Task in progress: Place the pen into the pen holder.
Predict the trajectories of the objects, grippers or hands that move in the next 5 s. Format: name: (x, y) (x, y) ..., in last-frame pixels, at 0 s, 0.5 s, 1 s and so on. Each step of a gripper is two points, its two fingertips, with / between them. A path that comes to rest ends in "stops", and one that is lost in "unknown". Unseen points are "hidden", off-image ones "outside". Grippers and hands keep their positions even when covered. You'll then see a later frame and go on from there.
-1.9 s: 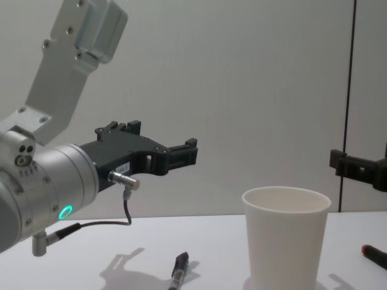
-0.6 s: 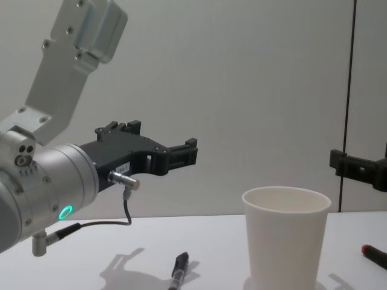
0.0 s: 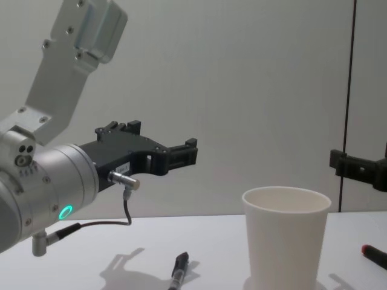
right gripper: (334, 158)/(386, 150) (334, 158)/(386, 150) (334, 158)/(386, 150) (334, 158)/(386, 151) (337, 162)/(386, 155) (356, 164)/(386, 158) (372, 168)/(386, 162) (369, 191)/(386, 185) (356, 217)/(386, 209) (347, 239)/(386, 231) (349, 256)/(386, 248)

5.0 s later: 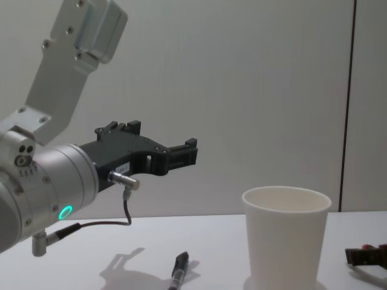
black marker with red ends: (377, 258) (377, 258) (377, 258) (377, 258) (377, 258) (377, 258) (377, 258) (376, 260) (375, 255) (374, 230) (373, 206)
right gripper: (349, 256)/(386, 248) (352, 257)/(386, 249) (354, 258)/(386, 251) (357, 259)/(386, 252) (359, 258)/(385, 253) (361, 258)/(383, 253) (364, 258)/(382, 254) (366, 258)/(379, 254) (365, 252)/(378, 249) (359, 223)/(372, 219) (352, 194)/(366, 190)

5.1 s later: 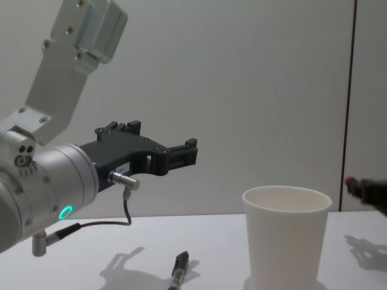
black marker with red ends: (372, 201) (375, 148) (370, 116) (335, 113) (278, 111) (239, 109) (230, 107) (250, 111) (265, 118) (267, 139) (265, 146)
white paper cup: (285, 240) (285, 240) (285, 240) (285, 240) (285, 240) (285, 240) (285, 240) (285, 240) (285, 240) (284, 240) (277, 238)
right gripper: (351, 188)/(365, 184) (349, 127)/(363, 123) (340, 88)/(355, 84) (299, 81)/(315, 77) (239, 75)/(254, 71) (200, 70)/(216, 66) (192, 65)/(209, 61) (214, 68)/(231, 64) (232, 75)/(250, 71) (234, 98)/(252, 93) (233, 104)/(250, 100)

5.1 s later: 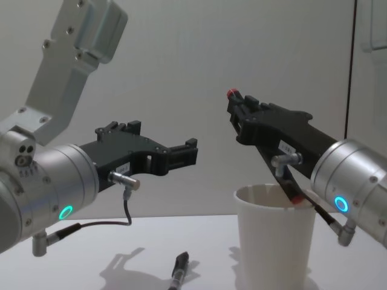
black marker with red ends: (265, 147) (255, 186) (253, 212) stops
white paper cup: (276, 238) (271, 237) (266, 236) stops
left gripper: (135, 127)/(192, 146) (135, 127)/(192, 146) (135, 127)/(192, 146) (135, 127)/(192, 146) (135, 127)/(192, 146) (135, 127)/(192, 146) (135, 127)/(192, 146) (135, 127)/(192, 146) (135, 127)/(192, 146) (135, 129)/(192, 148) (122, 145)/(179, 165)
right gripper: (232, 106)/(249, 101) (227, 106)/(253, 103) (218, 107)/(261, 104) (234, 88)/(288, 87) (268, 55)/(325, 58) (303, 23)/(361, 30) (309, 16)/(368, 24) (315, 24)/(371, 31) (340, 57)/(386, 60) outside outside

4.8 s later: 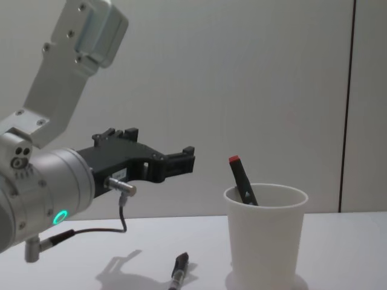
left gripper: (133, 134)/(190, 154) (105, 161)/(163, 181) (108, 194)/(166, 216) (135, 221)/(193, 244) (138, 237)/(200, 259) (140, 247)/(202, 268) (143, 260)/(205, 281) (145, 270)/(208, 289) (146, 275)/(209, 289) stops

